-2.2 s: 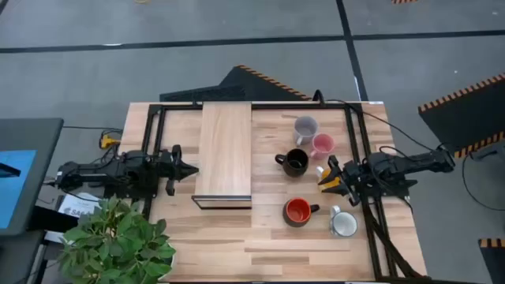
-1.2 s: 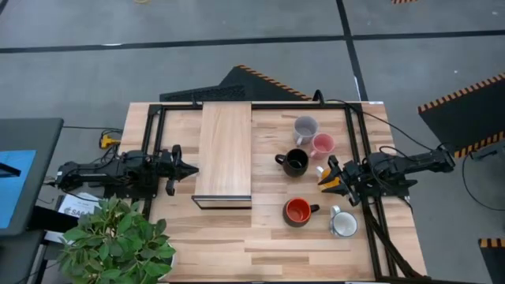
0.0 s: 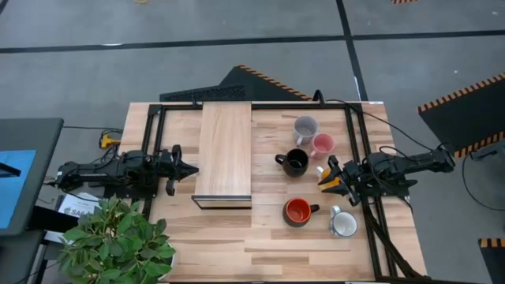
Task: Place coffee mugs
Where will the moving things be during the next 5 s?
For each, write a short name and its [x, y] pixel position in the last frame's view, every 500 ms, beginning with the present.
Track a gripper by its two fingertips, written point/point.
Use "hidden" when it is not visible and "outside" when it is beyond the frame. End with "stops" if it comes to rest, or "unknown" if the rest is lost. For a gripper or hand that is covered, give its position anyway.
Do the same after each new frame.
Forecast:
black mug: [294, 163] [294, 163] [294, 163] [294, 163] [294, 163] [294, 163] [294, 163] [295, 162] [295, 162] [275, 145] [239, 113]
robot's right gripper: [321, 191]/[318, 185] [321, 191]/[318, 185] [321, 191]/[318, 185] [321, 191]/[318, 184] [373, 157]/[368, 148] [322, 132]/[322, 127] [301, 157]/[305, 151] [293, 174]/[296, 165] [292, 174]/[294, 170] [277, 152]/[277, 150] [238, 123]/[238, 122]

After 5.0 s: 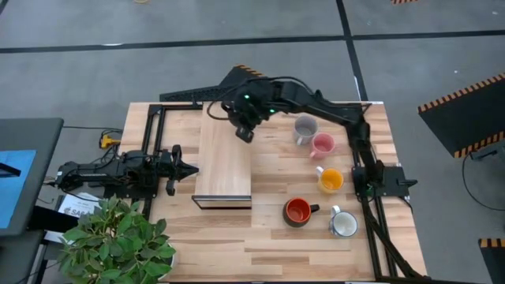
black mug: [239, 113] [240, 114] [236, 116] [237, 115] [237, 115] [237, 115] [237, 115] [231, 113] [220, 110] [217, 106] [219, 105]
robot's right gripper: [238, 123]/[238, 122] [238, 125]/[238, 124] [231, 124]/[235, 118] [228, 113]/[233, 105] [245, 106]/[248, 98] [261, 122]/[262, 120] [253, 125]/[253, 125] [250, 119]/[250, 119] [231, 119]/[231, 119] [233, 123]/[233, 123] [238, 127]/[238, 127]

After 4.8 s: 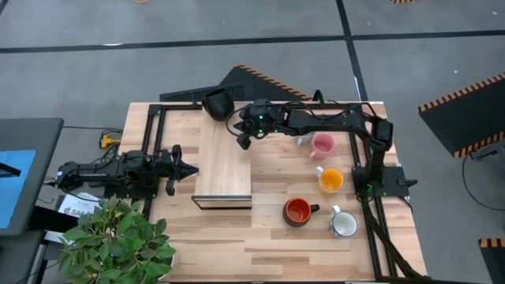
black mug: [219, 105] [219, 105] [219, 105] [219, 105] [219, 105] [219, 105] [219, 105] [219, 105] [217, 104] [208, 99] [208, 102]
robot's left gripper: [199, 171]/[199, 171] [199, 171]/[199, 171] [197, 167]/[197, 167] [187, 130]/[188, 132] [205, 101]/[210, 107] [212, 89]/[217, 94] [210, 92]/[214, 97] [212, 96]/[216, 101] [213, 101]/[214, 103] [212, 104]/[212, 104] [211, 108]/[211, 108]
robot's right gripper: [235, 126]/[235, 126] [253, 130]/[253, 130] [278, 139]/[278, 139] stops

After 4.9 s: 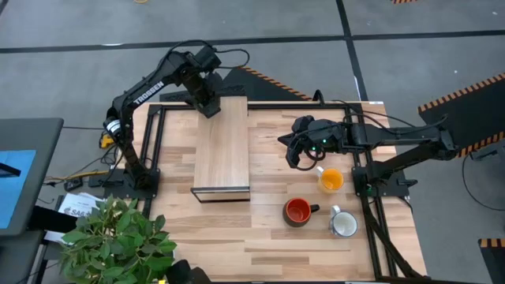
gray mug: hidden hidden hidden hidden hidden [305, 130] [305, 130] [304, 129] [303, 129] [256, 125] [239, 140]
robot's left gripper: [212, 106]/[212, 106] [212, 107]/[212, 108] [212, 103]/[214, 106] [214, 87]/[218, 94] [224, 83]/[228, 92] [232, 108]/[234, 117] [231, 112]/[232, 119] [232, 116]/[232, 124] stops
robot's right gripper: [278, 139]/[278, 139] [278, 139]/[278, 139] [278, 139]/[278, 139] [278, 139]/[278, 139] [281, 136]/[282, 135] [300, 126]/[308, 120] [299, 130]/[308, 126] [290, 136]/[299, 132] [290, 132]/[290, 132] [254, 132]/[254, 131] [238, 147]/[238, 146]

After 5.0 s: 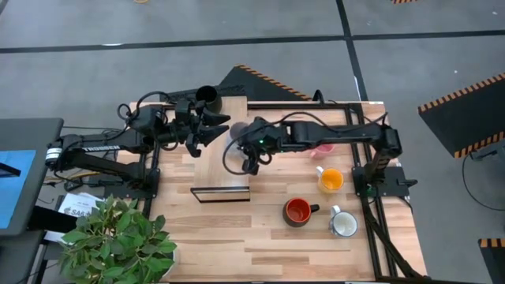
gray mug: [239, 140] [238, 141] [238, 144] [237, 146] [237, 148] [237, 146] [236, 132] [233, 116] [233, 112] [233, 111] [234, 104]
robot's right gripper: [238, 147]/[238, 146] [237, 147]/[238, 145] [235, 150]/[238, 141] [259, 143]/[262, 133] [262, 177]/[262, 175] [239, 167]/[239, 167] [239, 144]/[239, 144] [243, 124]/[243, 124] [242, 128]/[242, 128] [227, 129]/[227, 129] [233, 116]/[233, 116]

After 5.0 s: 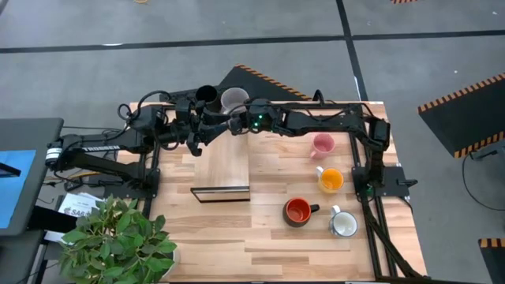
pink mug: [322, 146] [322, 146] hidden hidden [322, 145] [314, 139] [274, 140] [243, 143] [239, 143] [238, 139] [238, 138]
robot's left gripper: [230, 116]/[229, 124] [230, 116]/[229, 124] [230, 116]/[229, 124] [230, 116]/[229, 124] [230, 116]/[229, 124] [230, 116]/[229, 124] [230, 115]/[228, 123] [203, 107]/[199, 116] [195, 106]/[191, 115] [195, 106]/[191, 115] [198, 107]/[195, 117]
robot's right gripper: [233, 116]/[233, 116] [242, 128]/[242, 128] [288, 161]/[288, 161] [313, 154]/[318, 150] [310, 152]/[318, 146] [301, 149]/[302, 148] [258, 144]/[258, 142] [239, 150]/[239, 148] [238, 149]/[238, 146] [230, 148]/[232, 140] [255, 138]/[258, 125]

